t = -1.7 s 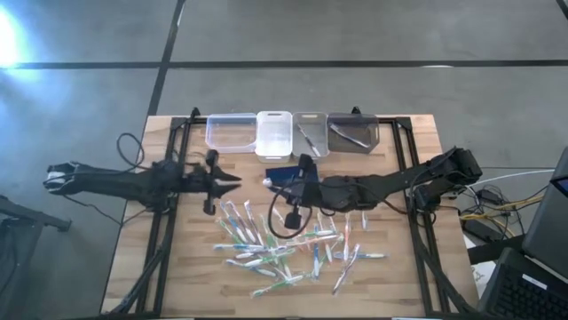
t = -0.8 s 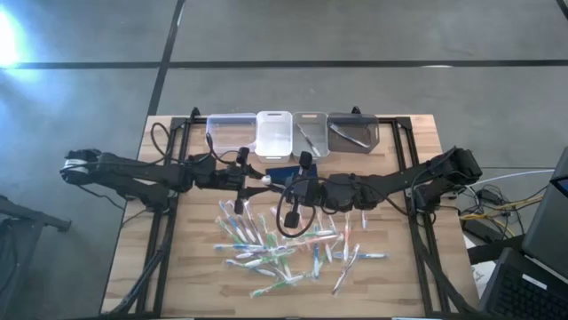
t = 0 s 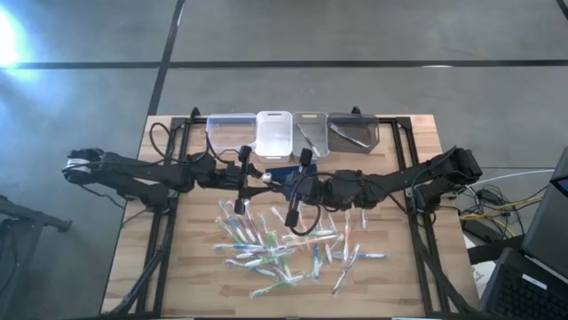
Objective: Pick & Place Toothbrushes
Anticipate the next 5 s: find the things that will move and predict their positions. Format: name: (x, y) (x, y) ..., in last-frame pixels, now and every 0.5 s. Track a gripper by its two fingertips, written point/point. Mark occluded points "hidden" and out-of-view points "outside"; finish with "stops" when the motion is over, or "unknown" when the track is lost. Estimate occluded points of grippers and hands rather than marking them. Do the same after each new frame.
orange toothbrush: (268, 181) (268, 180) (268, 180) (270, 174) (276, 152) (284, 122) (279, 112) (275, 114) (275, 119) (276, 122) (278, 127)
robot's left gripper: (275, 178)/(274, 187) (274, 180)/(274, 184) (274, 181)/(274, 185) (275, 180)/(274, 184) (274, 146)/(275, 149) (275, 128)/(277, 130) (269, 122)/(271, 124) (267, 127)/(269, 129) (268, 132)/(270, 133) (266, 135)/(269, 136) (267, 137)/(270, 138)
robot's right gripper: (265, 178)/(265, 177) (265, 176)/(265, 176) (266, 178)/(267, 174) (296, 177)/(300, 166) (365, 154)/(374, 149) (370, 153)/(375, 150) (369, 154)/(372, 152) (368, 155)/(371, 152) (366, 156)/(371, 152) stops

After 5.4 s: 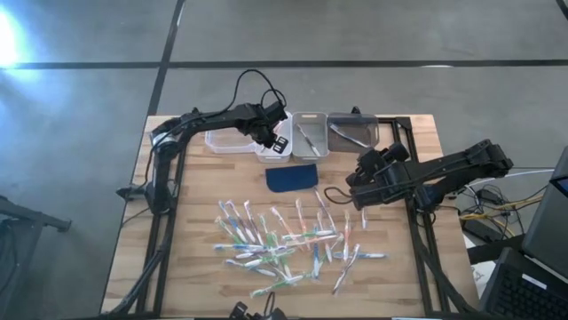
robot's left gripper: (267, 141)/(270, 143) (267, 144)/(270, 145) (268, 143)/(271, 145) (267, 143)/(274, 148) (265, 138)/(272, 143) (261, 133)/(268, 139) (262, 136)/(268, 143) (267, 164)/(271, 173) (264, 191)/(266, 202) (259, 215)/(260, 226) (263, 240)/(263, 252)

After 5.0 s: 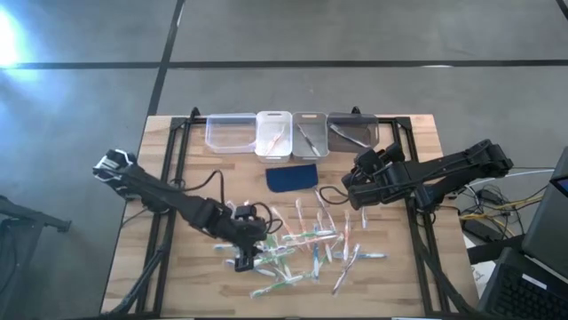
green toothbrush: (270, 258) (270, 258) (270, 258) (270, 258) (270, 258) (269, 259) (271, 261) (271, 259) (273, 226) (275, 193) (256, 150)
robot's left gripper: (263, 240)/(263, 252) (259, 246)/(260, 257) (260, 260)/(260, 268) (260, 259)/(260, 267) (257, 257)/(258, 265) (255, 260)/(255, 267) (256, 262)/(256, 267) (257, 263)/(257, 265) (263, 260)/(263, 262) (261, 208)/(262, 210) (242, 153)/(243, 155)

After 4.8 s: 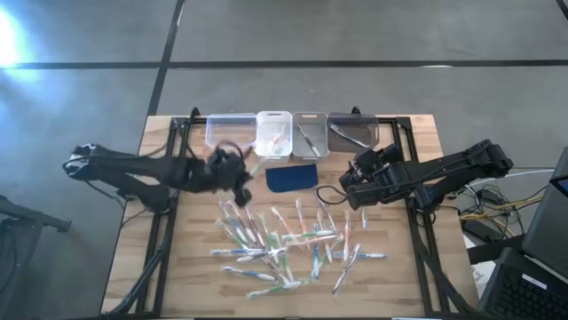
green toothbrush: (262, 163) (246, 130) (236, 119) (232, 120) (233, 124) (236, 129) (236, 134) stops
robot's left gripper: (250, 172)/(252, 174) (233, 139)/(235, 141) (220, 129)/(222, 131) (214, 126)/(215, 128) (217, 130)/(217, 132) (221, 134)/(222, 135) (224, 138)/(225, 140) (224, 136)/(226, 141) (224, 131)/(227, 138) (235, 126)/(240, 133) (260, 154)/(261, 163)

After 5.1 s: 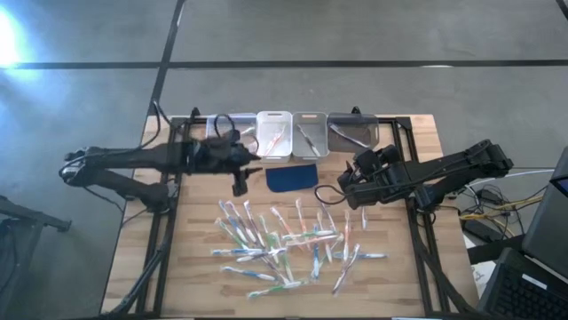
robot's left gripper: (260, 158)/(262, 167) (260, 176)/(261, 186) (258, 186)/(259, 196) (247, 181)/(248, 191) (239, 180)/(240, 190) stops
robot's right gripper: (348, 161)/(364, 151) (349, 160)/(363, 152) (349, 160)/(361, 153) (348, 160)/(361, 152) (346, 161)/(362, 152) (341, 162)/(360, 152) (335, 161)/(354, 152) (333, 155)/(350, 146) (321, 149)/(334, 137) (318, 171)/(323, 158) (325, 210)/(327, 201)

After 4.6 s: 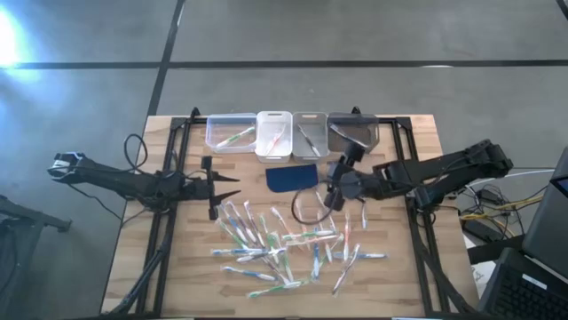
blue toothbrush: (359, 256) (359, 256) (359, 256) (359, 256) (359, 256) (359, 256) (358, 253) (357, 244) (360, 230) (357, 220) (352, 216)
orange toothbrush: (346, 236) (346, 236) (346, 236) (346, 236) (346, 236) (346, 236) (346, 234) (349, 226) (354, 210) (353, 198) (348, 188)
dark purple toothbrush: (346, 269) (346, 269) (346, 269) (346, 269) (346, 269) (346, 269) (346, 267) (350, 259) (357, 248) (354, 255) (353, 259)
blue toothbrush: (316, 252) (316, 252) (316, 252) (316, 252) (316, 252) (316, 252) (318, 251) (322, 248) (325, 244) stops
robot's right gripper: (321, 178)/(326, 166) (326, 218)/(327, 209) (348, 240)/(350, 233) (366, 254)/(368, 244) (376, 261)/(378, 252) (376, 259)/(378, 249) (374, 258)/(375, 254) (376, 255)/(376, 254) (384, 238)/(384, 237) (371, 224)/(372, 223) (366, 222)/(366, 221)

